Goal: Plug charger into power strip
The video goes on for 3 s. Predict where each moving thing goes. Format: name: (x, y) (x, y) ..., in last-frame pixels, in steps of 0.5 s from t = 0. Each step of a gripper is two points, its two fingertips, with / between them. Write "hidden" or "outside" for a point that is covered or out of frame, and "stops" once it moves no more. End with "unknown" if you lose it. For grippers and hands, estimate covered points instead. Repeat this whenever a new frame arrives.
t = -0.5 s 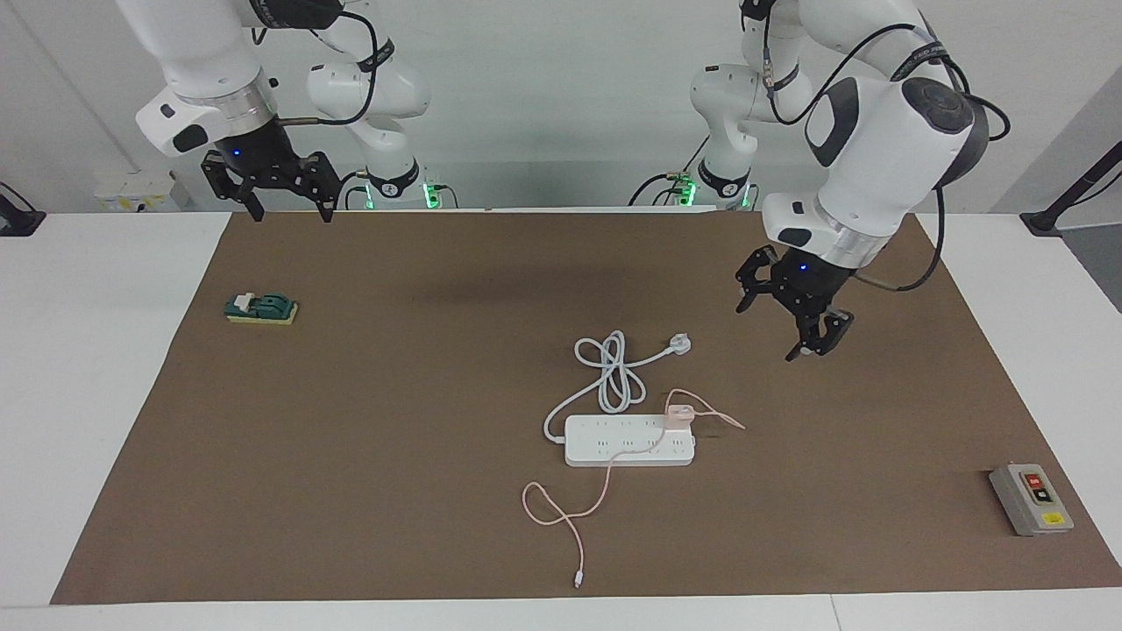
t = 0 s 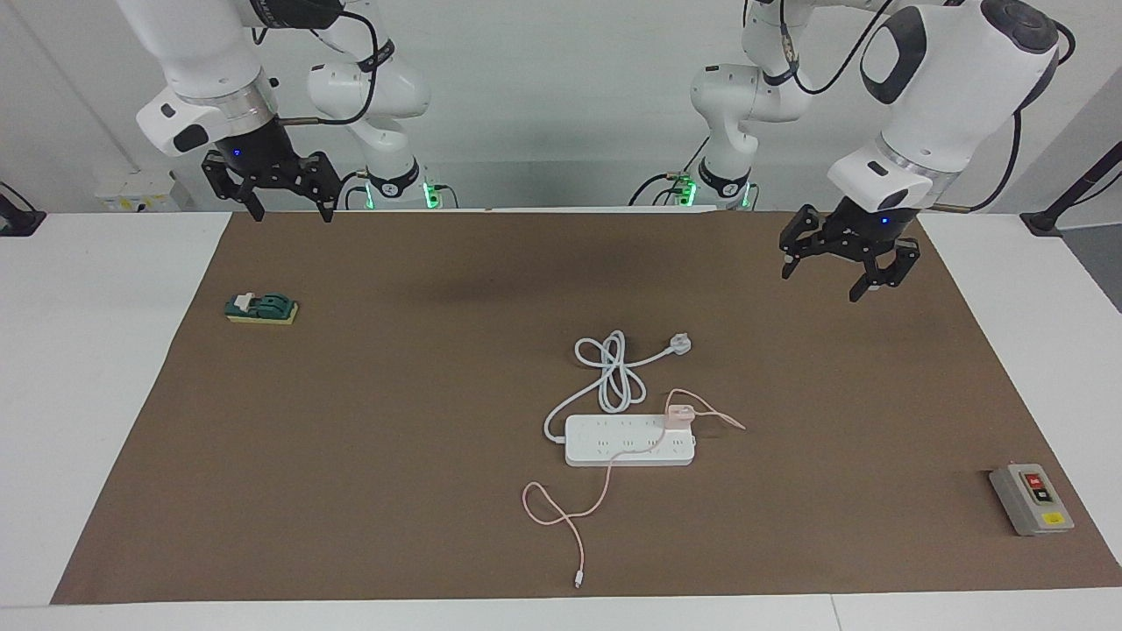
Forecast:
robot's left gripper: (790, 275)/(852, 295) (811, 263)/(871, 263) (813, 257)/(872, 256) (832, 256)/(887, 251) (871, 248)/(921, 238) (865, 233)/(917, 224) (853, 232)/(905, 225)

